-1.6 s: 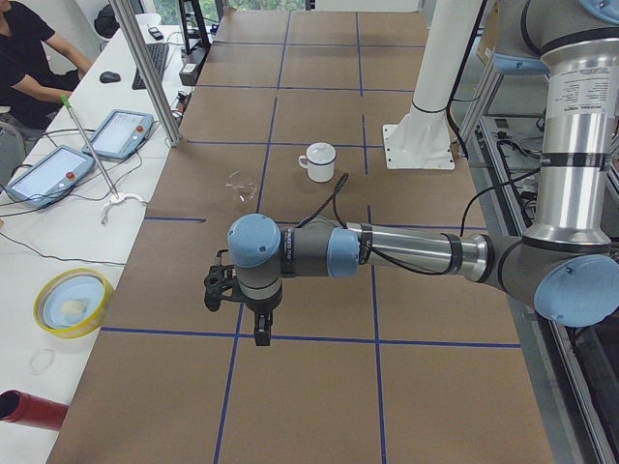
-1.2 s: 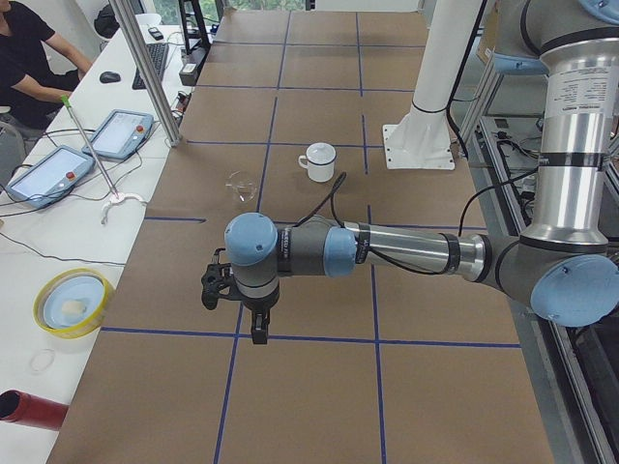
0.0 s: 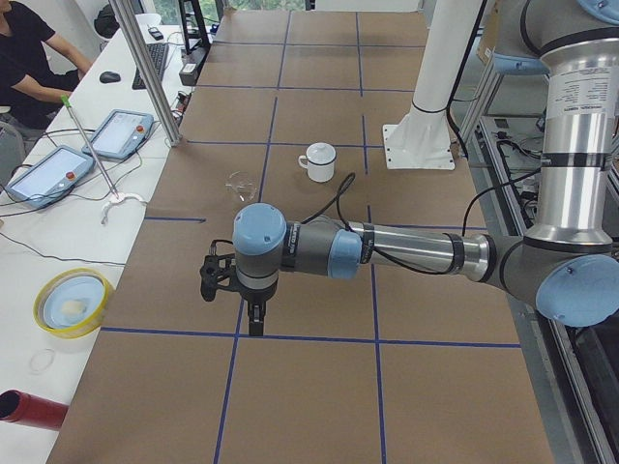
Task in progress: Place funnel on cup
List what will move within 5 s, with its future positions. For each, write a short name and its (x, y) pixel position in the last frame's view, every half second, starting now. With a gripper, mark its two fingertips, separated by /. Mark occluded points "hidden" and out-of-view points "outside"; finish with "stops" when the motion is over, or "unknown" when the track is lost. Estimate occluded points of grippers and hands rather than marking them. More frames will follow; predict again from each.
white round lid: (321, 152) (321, 152) (321, 152) (321, 152) (321, 152) (321, 152) (320, 150) (319, 147) (320, 149) (325, 167) (331, 185)
robot's left gripper: (255, 327)/(257, 290) (264, 246)/(261, 216) (296, 186)/(285, 163) (314, 152)/(300, 136) (323, 151)/(309, 139) (325, 152)/(312, 140) (324, 152)/(314, 142) (323, 152)/(315, 145) (316, 139)/(311, 134) (327, 151)/(322, 145) (334, 182)/(329, 176)

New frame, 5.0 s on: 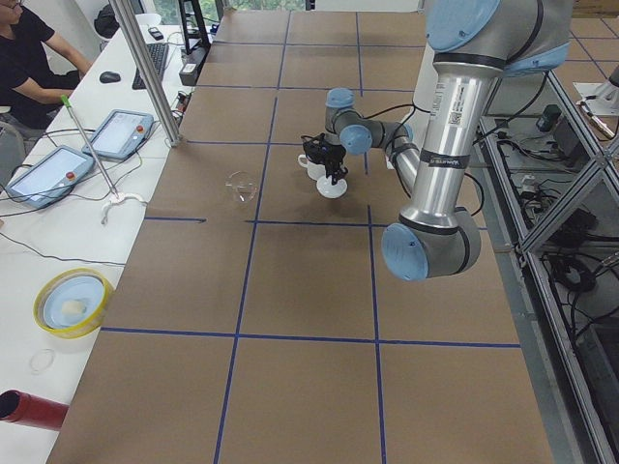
white round lid: (332, 187) (331, 196) (331, 202) (331, 202) (331, 202) (331, 202) (331, 202) hidden hidden hidden hidden
clear glass funnel: (242, 186) (242, 186) (242, 186) (242, 186) (242, 186) (242, 186) (242, 186) (242, 186) (242, 186) (241, 181) (238, 168)
robot's left gripper: (333, 184)/(329, 178) (334, 202)/(328, 194) (327, 197)/(315, 181) (293, 193)/(277, 174) (259, 183)/(240, 164) (243, 184)/(225, 166) (240, 184)/(223, 167) (238, 183)/(223, 168) (237, 183)/(224, 168) (236, 181)/(224, 169) (230, 175)/(229, 173)

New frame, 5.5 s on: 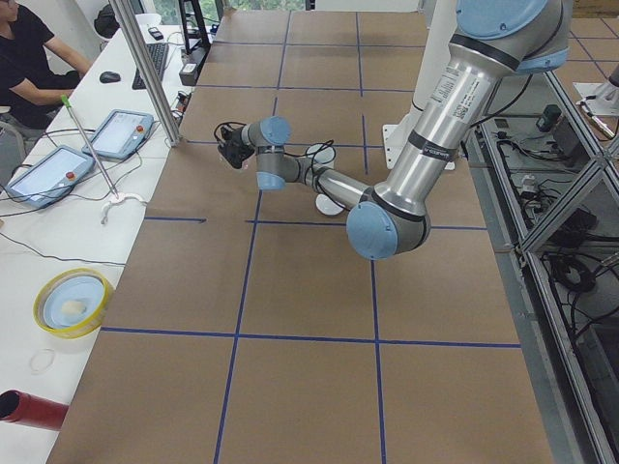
clear glass funnel: (235, 156) (262, 142) (289, 128) (313, 131) (323, 139) (323, 143) (322, 147) (321, 150) (320, 151) (320, 151) hidden
robot's left gripper: (226, 146)/(226, 145) (242, 117)/(241, 116) (275, 115)/(274, 114) (308, 126)/(307, 126) (309, 135)/(309, 135) (314, 141)/(314, 141) (312, 143)/(312, 142) (310, 144)/(310, 143) (310, 144)/(308, 143) (314, 146)/(302, 138) (296, 171)/(287, 156)

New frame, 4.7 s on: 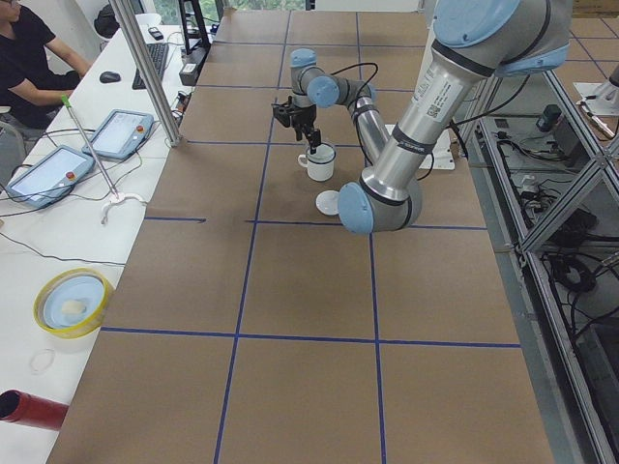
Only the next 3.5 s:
robot's left gripper: (312, 154)/(299, 142) (276, 197)/(271, 178) (264, 288)/(268, 259) (275, 337)/(281, 302) (271, 333)/(277, 298) (262, 341)/(271, 306) (273, 351)/(281, 315) (293, 358)/(300, 323)

